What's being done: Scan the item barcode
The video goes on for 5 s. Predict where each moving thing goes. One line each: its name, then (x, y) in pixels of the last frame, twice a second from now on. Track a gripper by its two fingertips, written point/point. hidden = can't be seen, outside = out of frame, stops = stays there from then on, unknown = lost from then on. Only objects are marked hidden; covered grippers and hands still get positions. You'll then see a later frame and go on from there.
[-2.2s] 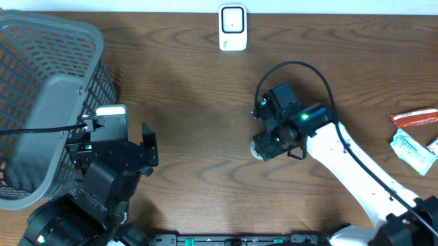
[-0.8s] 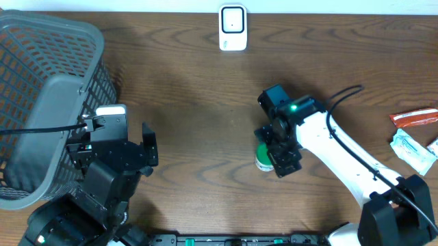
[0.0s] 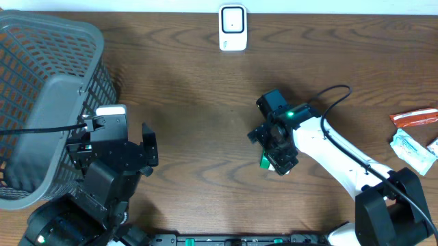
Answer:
white jar with green lid: (276, 160) (276, 161) (276, 163) (276, 165) hidden hidden (278, 165) (273, 159) (250, 135) (227, 111) (221, 107)
robot's right gripper: (255, 142)/(275, 168) (249, 126)/(280, 141) (258, 147)/(292, 141) (254, 156)/(277, 131) (254, 168)/(273, 140) (257, 171)/(274, 144) (264, 174)/(274, 155) (263, 169)/(272, 151) (232, 131)/(245, 115) (208, 107)/(223, 94) (205, 108)/(219, 96)

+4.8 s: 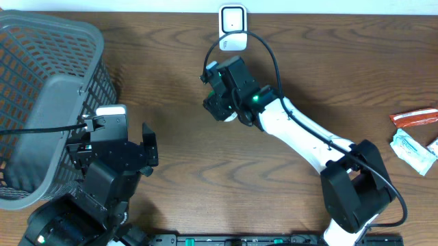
white jar with green lid: (223, 105) (218, 109) (222, 115) (222, 115) (222, 115) (222, 115) (222, 115) (222, 115) (222, 115) (222, 114) (223, 111)
robot's right gripper: (206, 104)/(221, 92) (203, 111)/(217, 100) (207, 107)/(234, 94) (234, 89)/(265, 87) (226, 105)/(255, 121) (209, 98)/(239, 116) (207, 106)/(235, 123) (207, 113)/(233, 128) (212, 118)/(231, 128) (212, 119)/(231, 121) (216, 124)/(235, 119)

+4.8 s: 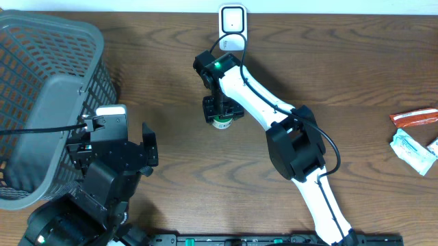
white jar with green lid: (222, 113) (224, 109) hidden hidden hidden hidden hidden hidden (378, 100) (386, 108) (389, 109)
robot's right gripper: (214, 122)/(233, 119) (216, 106)/(236, 100) (219, 51)/(241, 45) (230, 16)/(252, 9) (225, 9)/(245, 2) (226, 17)/(244, 10) (243, 33)/(261, 23) (324, 56)/(346, 58) (364, 92)/(382, 102) (369, 106)/(396, 124) (415, 58)/outside

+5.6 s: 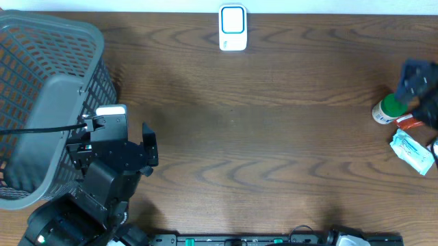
robot's left gripper: (95, 129)/(144, 126) (95, 129)/(144, 126) (95, 129)/(144, 126) (95, 129)/(144, 126) (95, 129)/(144, 126) (95, 129)/(144, 126) (95, 129)/(144, 126) (95, 129)/(144, 126) (95, 129)/(144, 126) (95, 126)/(144, 122) (93, 128)/(134, 115)
robot's right gripper: (410, 63)/outside (405, 147)/outside (395, 179)/outside (374, 161)/outside (337, 138)/(387, 132) (317, 135)/(360, 127) (315, 136)/(356, 129) (309, 142)/(347, 136) stops

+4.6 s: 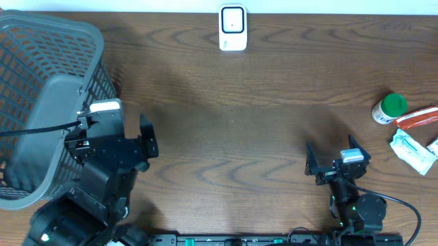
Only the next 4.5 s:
robot's left gripper: (93, 123)/(142, 116) (93, 131)/(133, 119) (93, 145)/(128, 132) (93, 149)/(127, 136) (98, 146)/(133, 137) (110, 142)/(146, 139) (117, 141)/(153, 140) stops

